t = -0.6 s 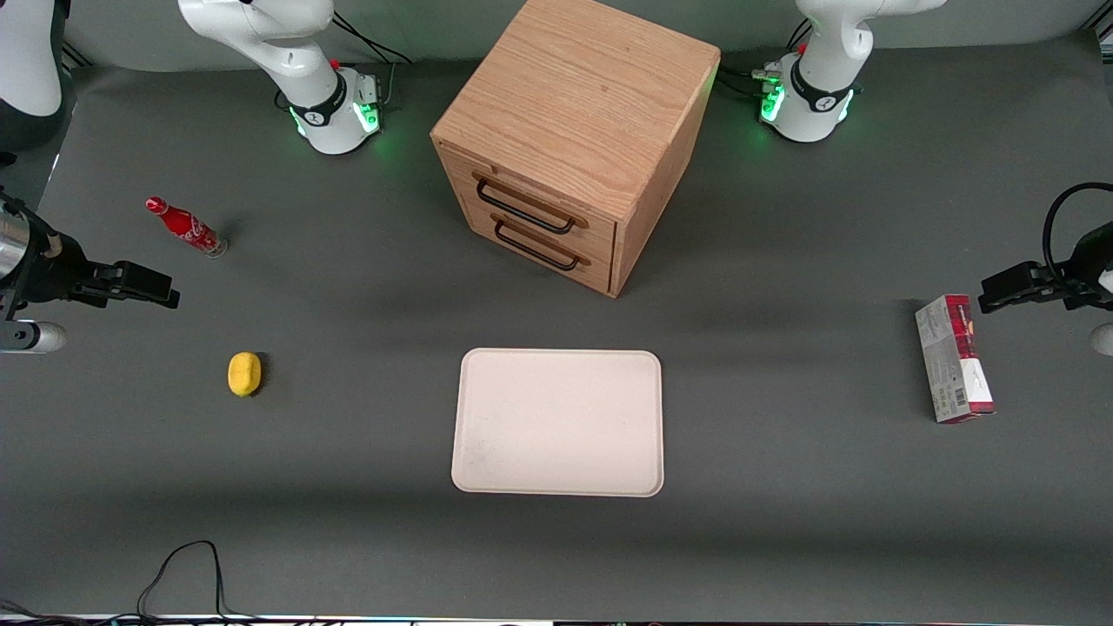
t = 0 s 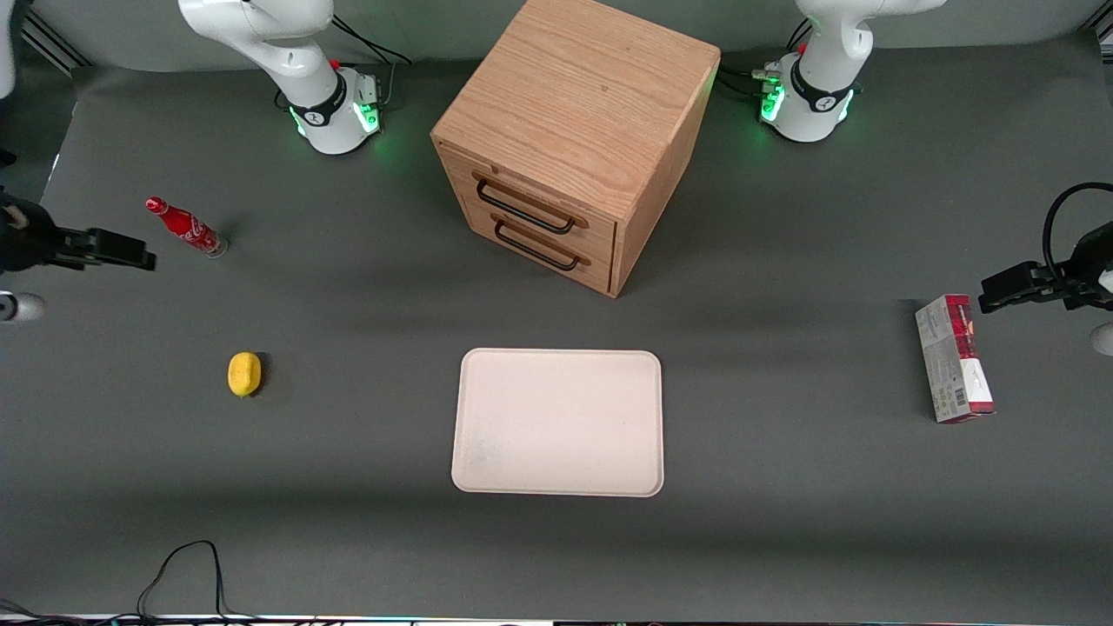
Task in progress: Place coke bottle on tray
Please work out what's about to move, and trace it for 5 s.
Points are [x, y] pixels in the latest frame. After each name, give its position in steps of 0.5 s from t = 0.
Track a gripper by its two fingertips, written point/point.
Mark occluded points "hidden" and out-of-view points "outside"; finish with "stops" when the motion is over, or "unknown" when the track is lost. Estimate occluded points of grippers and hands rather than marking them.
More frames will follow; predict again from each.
red coke bottle: [188, 228] [188, 228] [188, 228] [188, 228] [188, 228] [189, 228] [193, 230] [195, 249] [292, 329] [388, 408] [430, 434]
gripper: [87, 263]/[152, 263] [46, 193]/[107, 191] [106, 191]/[153, 186] [138, 208]/[180, 202] [145, 214]/[185, 210] [165, 217]/[181, 215] [162, 219]/[179, 216] [153, 234]/[175, 229] [277, 294]/[302, 288] [364, 401]/[386, 397] [420, 442]/[440, 437]

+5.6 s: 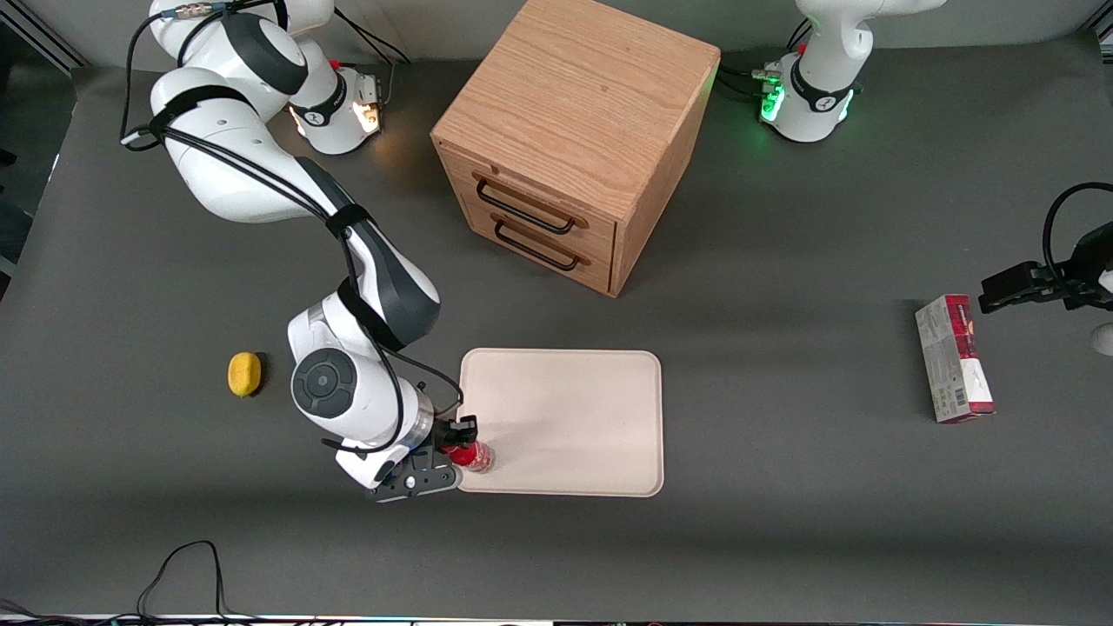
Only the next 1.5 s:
gripper: [448, 447]/[466, 443] [427, 458]/[476, 448] [338, 410]/[399, 402] [233, 299]/[291, 296]

